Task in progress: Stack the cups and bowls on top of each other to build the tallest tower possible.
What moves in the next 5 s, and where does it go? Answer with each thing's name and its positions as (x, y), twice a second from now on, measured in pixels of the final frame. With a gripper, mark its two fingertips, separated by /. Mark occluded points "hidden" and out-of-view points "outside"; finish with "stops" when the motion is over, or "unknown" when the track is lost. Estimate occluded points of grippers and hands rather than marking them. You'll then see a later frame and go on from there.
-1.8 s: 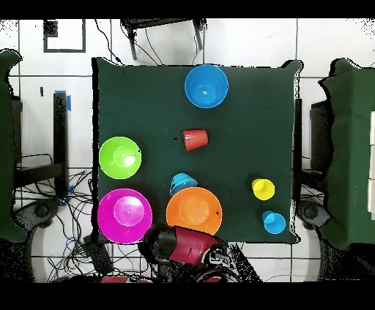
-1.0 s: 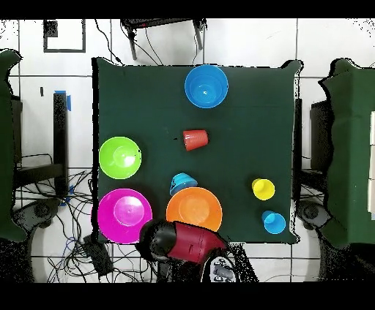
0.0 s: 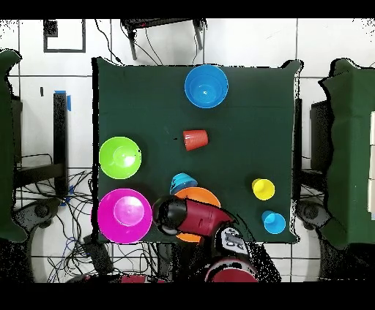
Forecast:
gripper: (172, 214)/(183, 217) (179, 209)/(189, 213) (178, 209)/(188, 213) (175, 202)/(185, 206) (176, 199)/(186, 202) (172, 208)/(182, 212) (167, 211)/(178, 214) (155, 214)/(166, 216) (150, 216)/(161, 218) (152, 217)/(163, 220) (155, 217)/(166, 220)

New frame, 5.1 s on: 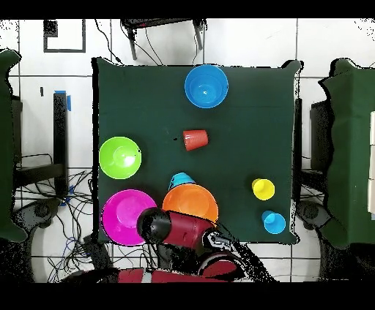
orange bowl: (190, 212) (195, 210) stops
gripper: (157, 216)/(168, 219) (164, 213)/(174, 217) (166, 211)/(177, 215) (165, 211)/(176, 215) (159, 215)/(170, 218) (153, 216)/(164, 218) stops

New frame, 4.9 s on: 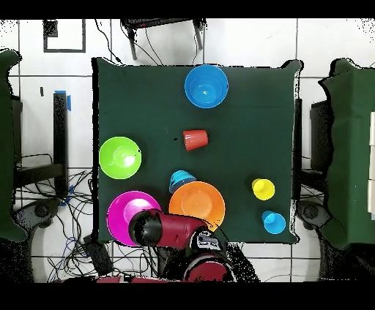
pink bowl: (134, 218) (134, 218) (134, 218) (134, 218) (134, 218) (134, 218) (141, 223) (142, 225) (142, 224) (142, 223) (143, 221)
gripper: (154, 214)/(165, 217) (158, 213)/(169, 215) (159, 210)/(170, 213) (159, 210)/(170, 213) (155, 214)/(165, 216) (155, 219)/(166, 221) (159, 222)/(169, 223) (160, 221)/(169, 223) (160, 221)/(169, 223) (160, 221)/(168, 223) (165, 222)/(166, 222)

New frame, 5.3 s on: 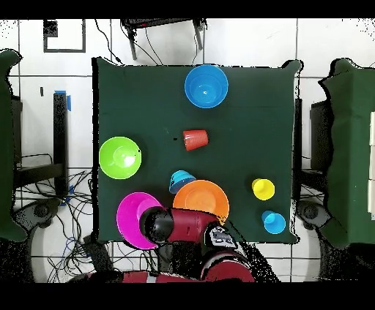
pink bowl: (144, 221) (146, 213) (148, 201) (150, 194) (154, 183) (161, 167) (166, 153) (166, 147) (169, 135) (168, 129) (166, 125)
gripper: (166, 219)/(166, 219) (167, 216)/(167, 216) (167, 213)/(167, 213) (171, 208)/(171, 208) (177, 199)/(177, 199) (183, 180)/(183, 180) (186, 165)/(186, 165) (189, 153)/(189, 153) (189, 146)/(189, 146) (189, 140)/(189, 140) (187, 137)/(187, 137)

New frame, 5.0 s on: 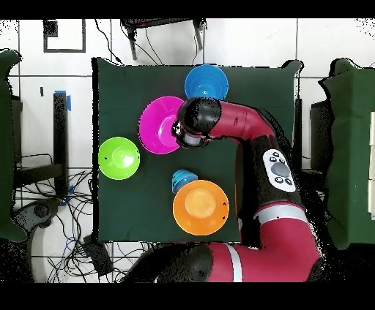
pink bowl: (166, 125) (166, 121) (169, 115) (179, 102) (194, 84) (202, 79) (202, 77) (205, 75) (201, 74) stops
gripper: (187, 137)/(187, 137) (190, 134)/(190, 134) (193, 128)/(193, 128) (204, 111)/(204, 111) (219, 95)/(219, 95) (227, 84)/(227, 84) (227, 75)/(227, 75) (224, 72)/(230, 74) (223, 75)/(227, 76) (226, 71)/(226, 71) (223, 77)/(225, 77)

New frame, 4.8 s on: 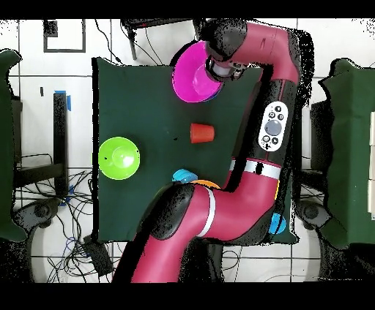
gripper: (224, 76)/(225, 77) (219, 76)/(230, 80) (219, 77)/(230, 80) (217, 79)/(229, 83) (216, 79)/(228, 83) (223, 70)/(236, 75) (226, 77)/(240, 81) (225, 78)/(240, 82) (204, 92)/(219, 94) (194, 112)/(208, 113) (190, 153)/(204, 155)

